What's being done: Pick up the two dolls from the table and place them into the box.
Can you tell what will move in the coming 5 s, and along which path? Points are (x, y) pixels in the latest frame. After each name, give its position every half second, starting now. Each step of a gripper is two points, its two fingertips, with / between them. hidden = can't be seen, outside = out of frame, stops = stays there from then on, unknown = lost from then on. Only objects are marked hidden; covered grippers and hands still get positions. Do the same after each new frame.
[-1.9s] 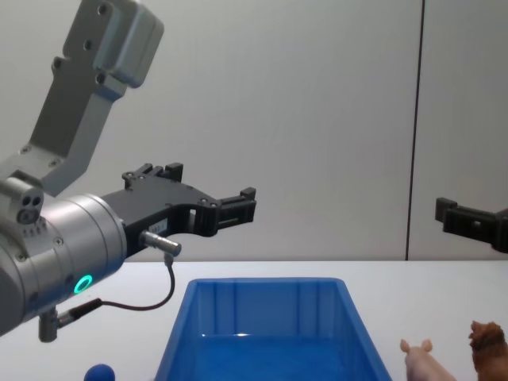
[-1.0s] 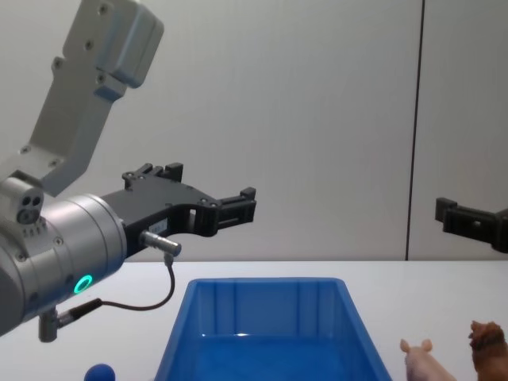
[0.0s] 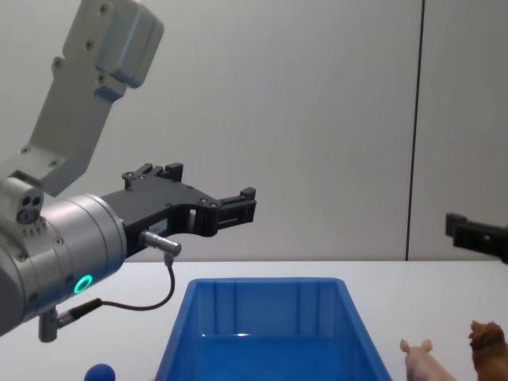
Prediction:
brown toy lion: (493, 356) (493, 356) (493, 356) (493, 356) (494, 356) (453, 320) (402, 276) (351, 232) (316, 283) (281, 334) (267, 355)
robot's right gripper: (450, 228)/outside (469, 285)/outside (475, 345)/outside outside outside (485, 356)/outside (434, 270)/(456, 264) (343, 245)/(364, 240) (284, 249)/(331, 240) (318, 256)/(382, 244) (373, 282)/(440, 268)

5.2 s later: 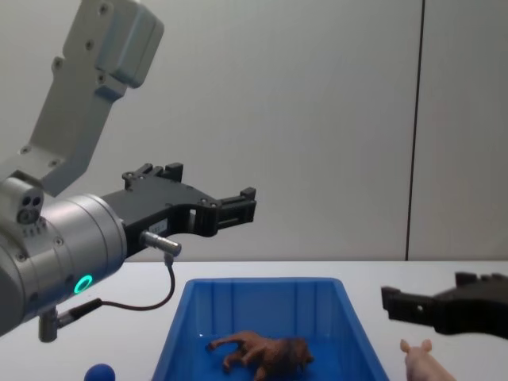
pink toy pig: (426, 368) (426, 368) (426, 368) (422, 367) (412, 331) (376, 271) (340, 252) hidden hidden hidden hidden
robot's left gripper: (179, 172)/(247, 197) (179, 172)/(246, 197) (179, 172)/(247, 197) (179, 172)/(246, 197) (179, 172)/(246, 197) (179, 172)/(247, 197) (179, 172)/(246, 197) (179, 172)/(246, 197) (179, 172)/(246, 197) (170, 180)/(237, 204) (120, 219)/(188, 239)
robot's right gripper: (384, 297)/(453, 283) (400, 344)/(470, 326) outside/(472, 371) outside (407, 356)/(434, 349) (365, 266)/(392, 261) (300, 259)/(340, 255) (302, 269)/(369, 263) (381, 263)/(453, 257) (419, 262)/(495, 255) (431, 261)/outside

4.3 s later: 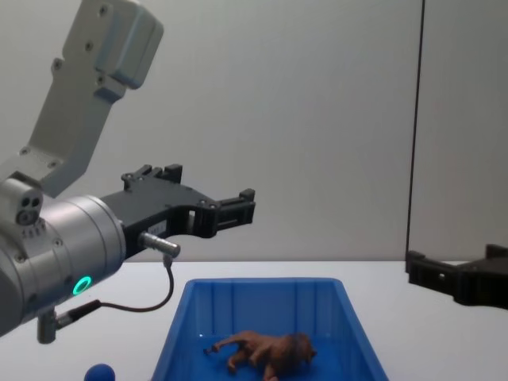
rounded blue toy: (99, 377) (99, 377) (99, 377) (99, 377) (99, 377) (100, 373) (101, 364) (122, 330) (172, 259) (216, 317) (251, 364)
robot's left gripper: (178, 174)/(246, 199) (144, 198)/(212, 220) (87, 254)/(156, 271) (53, 310)/(123, 325) (49, 348)/(118, 364) (72, 370)/(119, 379) (87, 370)/(106, 375) (109, 308)/(122, 311) (171, 241)/(178, 243) (229, 213)/(260, 221) (241, 202)/(300, 216)
robot's right gripper: (408, 262)/(483, 256) (428, 261)/(505, 254) (433, 261)/outside stops

